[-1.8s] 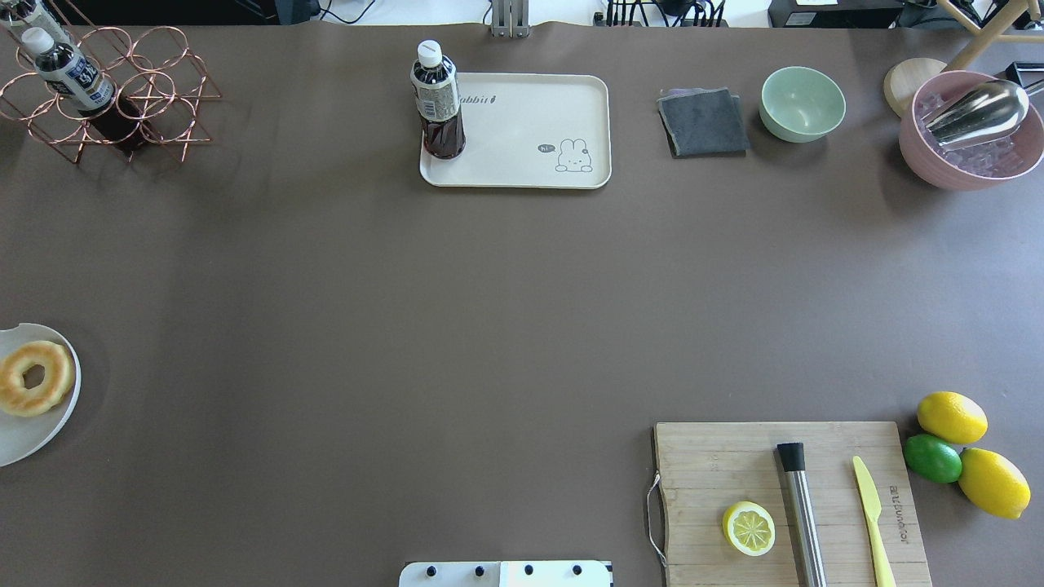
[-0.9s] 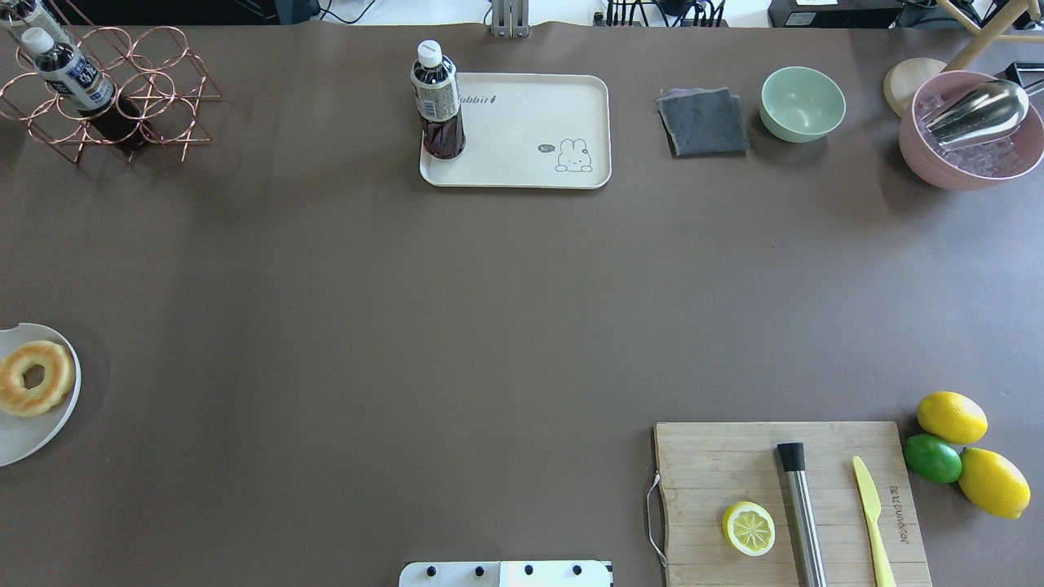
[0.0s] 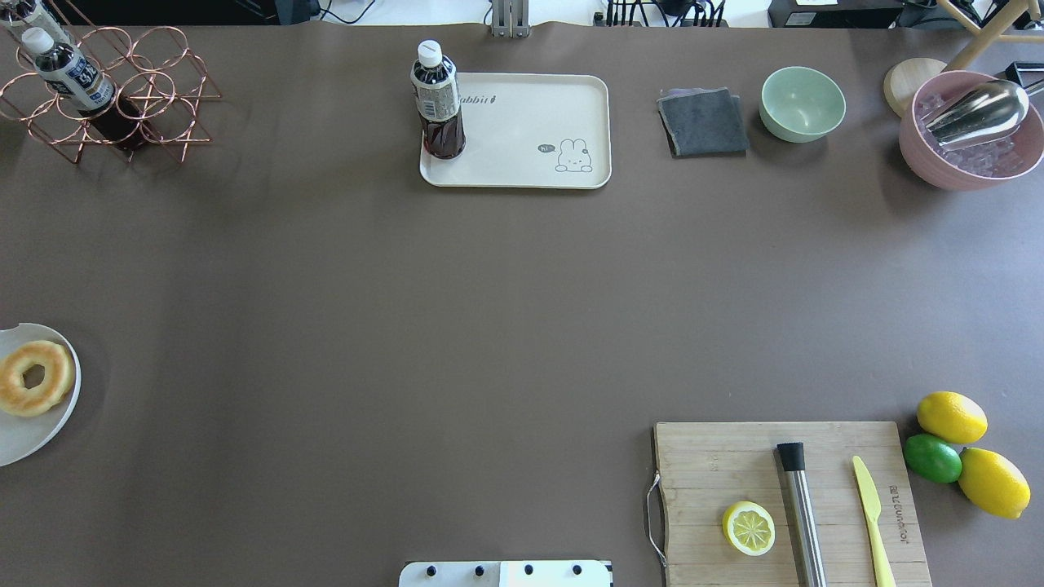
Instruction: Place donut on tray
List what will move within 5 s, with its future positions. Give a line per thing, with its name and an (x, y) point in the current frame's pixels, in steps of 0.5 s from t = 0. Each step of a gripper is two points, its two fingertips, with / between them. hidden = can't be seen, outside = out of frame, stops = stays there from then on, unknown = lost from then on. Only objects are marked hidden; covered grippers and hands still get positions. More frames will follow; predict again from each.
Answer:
white plate: (5, 395) (5, 395) (5, 395) (5, 395) (5, 395) (9, 391) (37, 368) (66, 344) (149, 308) (246, 280) (383, 287)
golden donut: (34, 378) (34, 378) (34, 378) (34, 378) (34, 378) (38, 374) (66, 349) (94, 323) (174, 287) (267, 261) (401, 268)
robot's left gripper: outside outside outside outside outside outside outside (3, 351)/(5, 351) (77, 298)/(79, 298) (204, 284)/(206, 283) (368, 298)/(371, 297)

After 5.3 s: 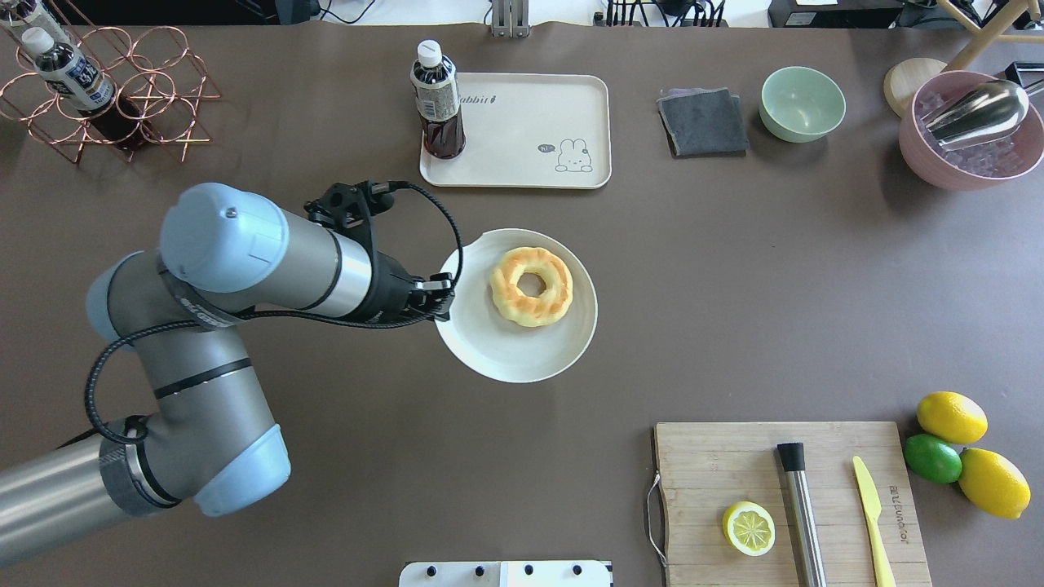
white plate: (516, 305) (576, 309) (597, 297) (610, 290) (609, 290) (608, 292) (608, 292) (608, 292) (608, 292) (611, 289) (616, 285)
golden donut: (532, 285) (589, 290) (609, 278) (620, 269) (620, 271) (620, 271) (619, 272) (620, 272) (620, 272) (623, 268) (628, 262)
robot's left gripper: (458, 319)/(461, 319) (517, 321)/(520, 320) (535, 313)/(539, 312) (538, 310)/(542, 309) (539, 311)/(542, 310) (538, 312)/(541, 311) (537, 312)/(540, 311) (538, 312)/(541, 311) (538, 312)/(541, 311) (515, 315)/(545, 307) (406, 294)/(470, 285)
robot's right gripper: outside (910, 214)/(961, 243) (783, 264)/(830, 302) (697, 300)/(738, 341) (672, 323)/(711, 361) (669, 339)/(693, 362) (666, 340)/(683, 359) (665, 343)/(676, 354) (669, 346)/(672, 350) (671, 344)/(672, 345) (682, 329)/(684, 331)

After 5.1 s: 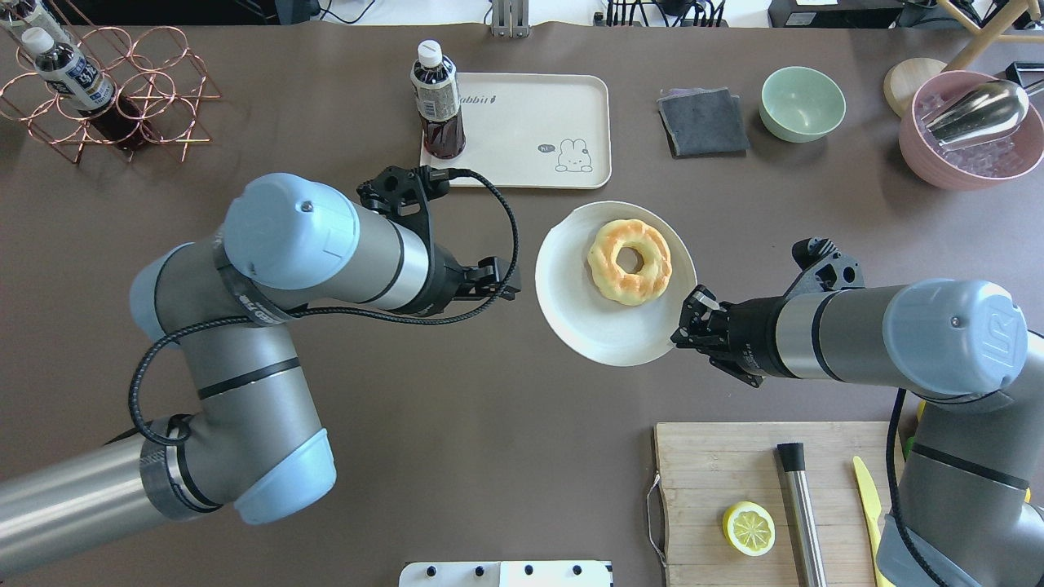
white plate: (617, 284) (618, 188) (595, 145) (540, 108) (534, 117) stops
golden donut: (630, 261) (636, 179) (614, 138) (559, 103) (553, 114) stops
robot's left gripper: (374, 284)/(438, 278) (218, 241)/(275, 247) (103, 230)/(155, 243) (75, 229)/(127, 242) (74, 227)/(126, 240) (75, 227)/(125, 241) outside/(41, 214) outside outside outside outside
robot's right gripper: (685, 317)/(686, 318) (665, 241)/(666, 242) (616, 181)/(617, 183) (577, 158)/(578, 159) (567, 156)/(572, 163) (579, 138)/(612, 172) (692, 141)/(741, 174) (947, 172)/(1011, 183) outside outside outside

